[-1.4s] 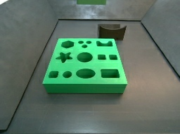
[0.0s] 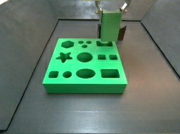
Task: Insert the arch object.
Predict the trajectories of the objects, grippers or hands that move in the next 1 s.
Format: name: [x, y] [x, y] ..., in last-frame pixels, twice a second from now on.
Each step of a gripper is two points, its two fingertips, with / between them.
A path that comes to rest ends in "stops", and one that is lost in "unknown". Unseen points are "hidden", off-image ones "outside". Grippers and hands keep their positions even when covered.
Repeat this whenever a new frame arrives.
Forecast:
green arch block: [111, 26] [107, 31] [106, 32]
robot gripper: [100, 22]/[121, 22] [98, 27]/[117, 27] [96, 28]/[116, 29]

